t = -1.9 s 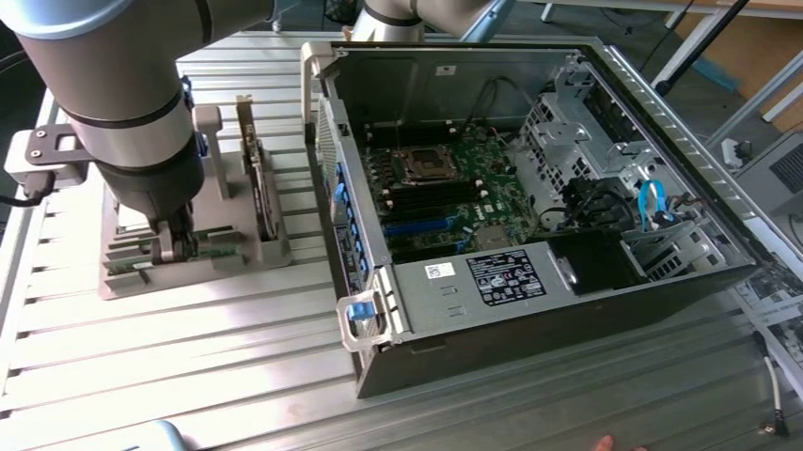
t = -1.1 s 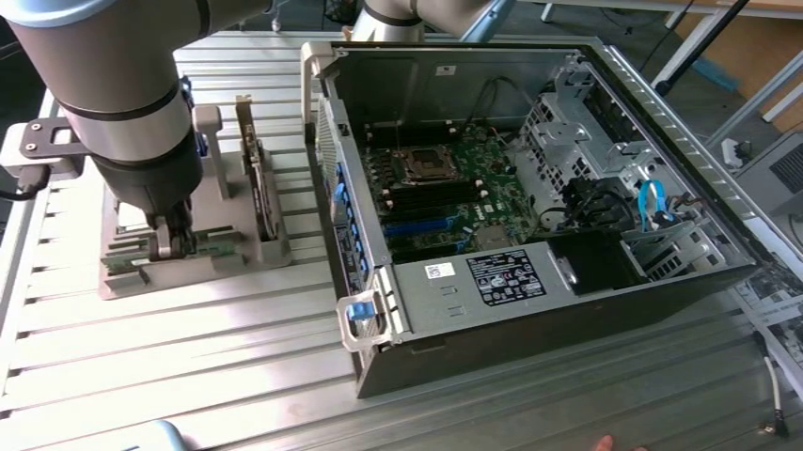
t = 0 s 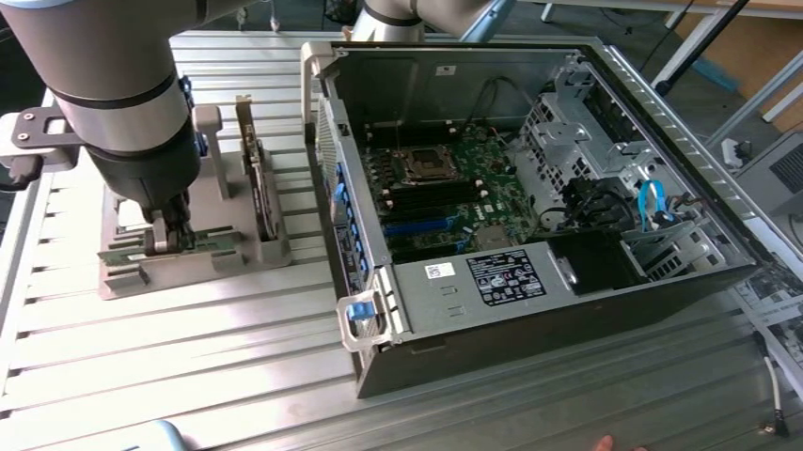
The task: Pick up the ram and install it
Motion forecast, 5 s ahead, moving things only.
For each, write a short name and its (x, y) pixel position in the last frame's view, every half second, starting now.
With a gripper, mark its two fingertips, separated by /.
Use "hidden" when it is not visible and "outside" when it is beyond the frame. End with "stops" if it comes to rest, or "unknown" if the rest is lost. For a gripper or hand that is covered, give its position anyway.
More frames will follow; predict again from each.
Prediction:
green RAM stick: (168, 252) (166, 250) (165, 248) (163, 245) (162, 241) (160, 239) (158, 237) (156, 235) (155, 232) stops
black robot gripper: (179, 251)/(178, 244) (179, 248)/(177, 242) (177, 245)/(176, 239) (176, 243)/(175, 236) (175, 240)/(174, 234) (173, 236)/(172, 230) (173, 234)/(171, 228) (172, 232)/(170, 226) (171, 230)/(170, 223) (170, 227)/(169, 220) (168, 223)/(167, 217)

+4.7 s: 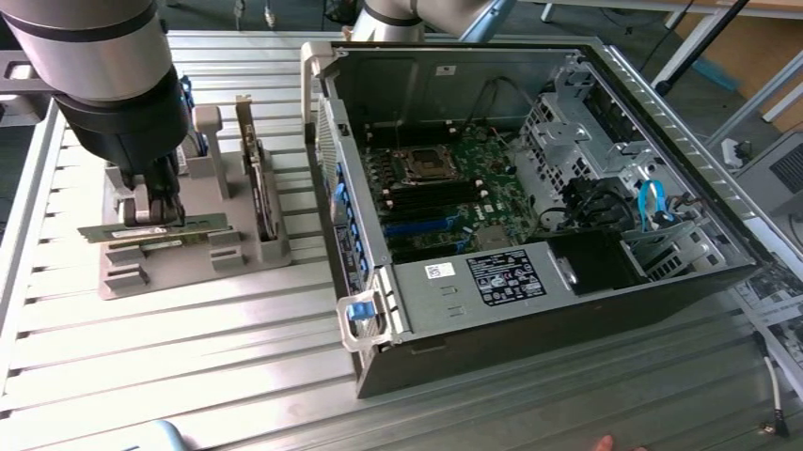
green RAM stick: (153, 228) (151, 225) (149, 221) (147, 217) (145, 213) (142, 208) (140, 203) (137, 198) (135, 193) (132, 189) (130, 184)
black robot gripper: (169, 225)/(168, 219) (168, 222)/(166, 216) (166, 219)/(165, 212) (164, 214)/(163, 208) (163, 210)/(162, 203) (161, 205)/(160, 199) (159, 200)/(158, 194) (157, 195)/(156, 189) (155, 190)/(154, 184) (152, 185)/(152, 179) (151, 180)/(151, 174)

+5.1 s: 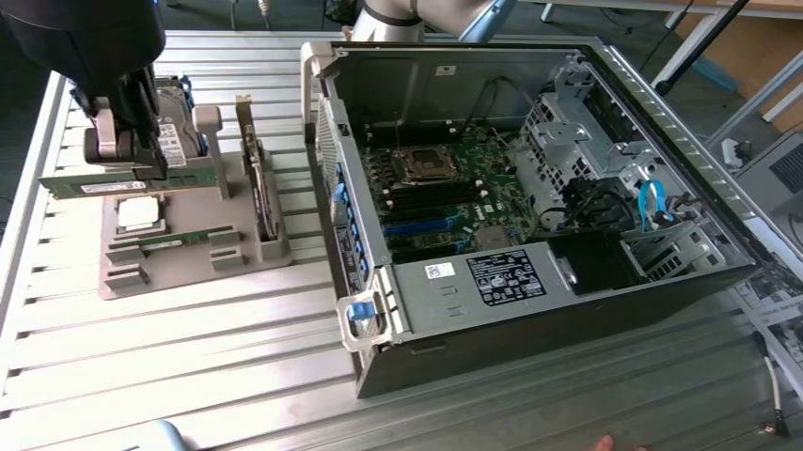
green RAM stick: (129, 183) (126, 177) (123, 172) (120, 166) (118, 162) (115, 155) (113, 153) (115, 153) (122, 152) (138, 151) (158, 150)
black robot gripper: (151, 179)/(151, 173) (148, 174)/(148, 167) (146, 168)/(146, 162) (143, 162)/(143, 155) (142, 157)/(142, 151) (141, 152)/(141, 145) (139, 148)/(139, 142) (141, 148)/(141, 142) (147, 148)/(147, 142) (162, 146)/(162, 140) (182, 145)/(182, 138)

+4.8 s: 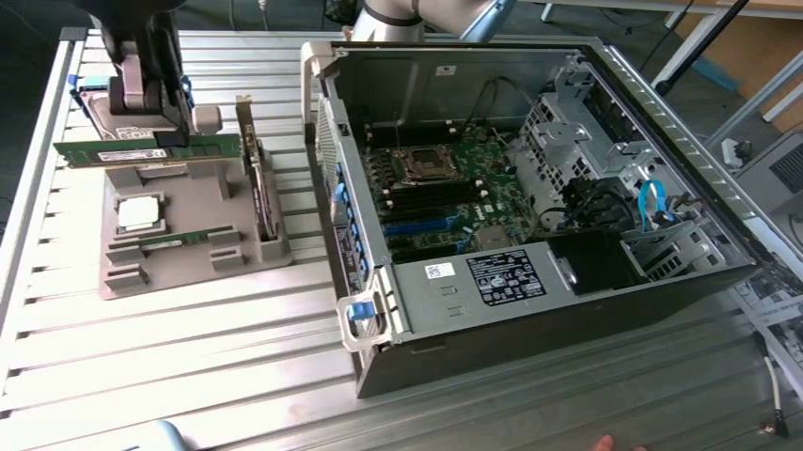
green RAM stick: (148, 150) (174, 149) (200, 147) (223, 145) (245, 144) (267, 142) (289, 141) (309, 140) (328, 139) (348, 138) (366, 136)
black robot gripper: (172, 145)/(172, 139) (198, 144)/(198, 137) (224, 142)/(224, 136) (247, 140)/(247, 134) (268, 139)/(268, 132) (291, 137)/(291, 131) (313, 136)/(313, 130) (332, 135)/(332, 129) (350, 135)/(350, 128) (369, 134)/(369, 127) (387, 132)/(387, 126)

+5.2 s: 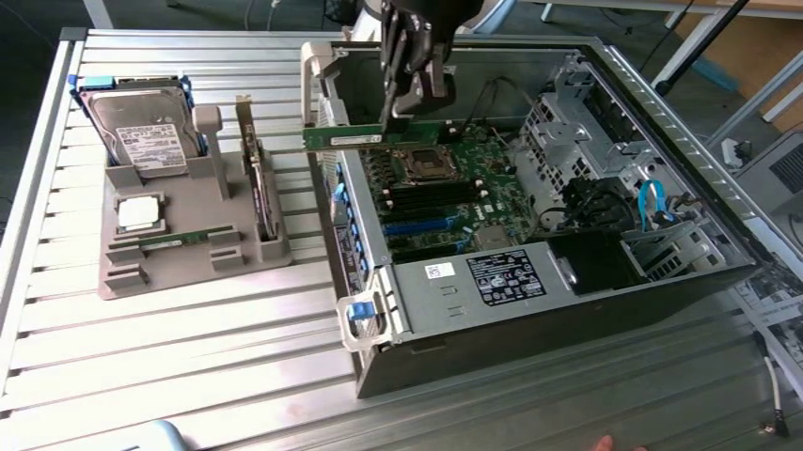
green RAM stick: (374, 135) (388, 135) (402, 134) (417, 133) (429, 133) (438, 132) (447, 131) (456, 131) (459, 130) (457, 129) (454, 125)
black robot gripper: (394, 132)/(394, 125) (408, 131)/(408, 125) (422, 130)/(422, 124) (436, 129)/(436, 123) (448, 129)/(448, 123) (457, 128)/(457, 122) (466, 127)/(466, 121) (474, 127)/(474, 121) (478, 126)/(478, 120) (477, 125)/(477, 119) (474, 121)/(474, 115)

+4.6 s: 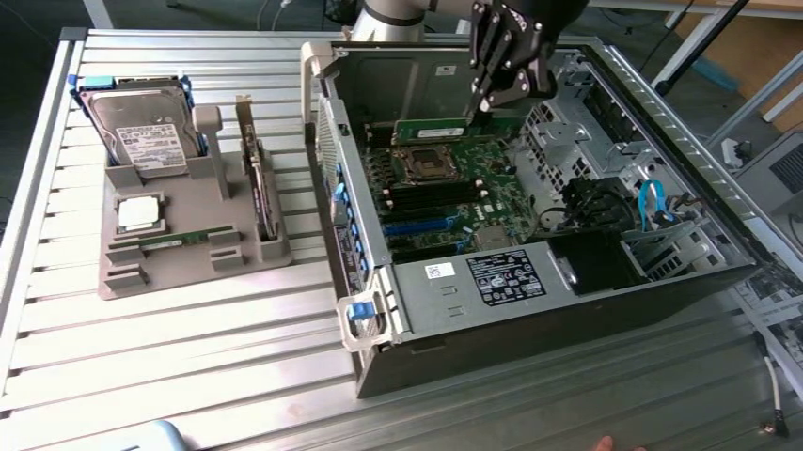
green RAM stick: (457, 129) (454, 124) (453, 121) (457, 120) (467, 120) (477, 119) (477, 119) (475, 117) (473, 114) (471, 116) (469, 120)
black robot gripper: (477, 125)/(477, 119) (474, 120)/(474, 114) (473, 116)/(473, 110) (477, 115)/(477, 109) (488, 115)/(488, 109) (498, 115)/(498, 109) (498, 115)/(498, 109) (496, 112)/(496, 106) (494, 109)/(494, 103) (493, 112)/(493, 105) (490, 116)/(490, 109)

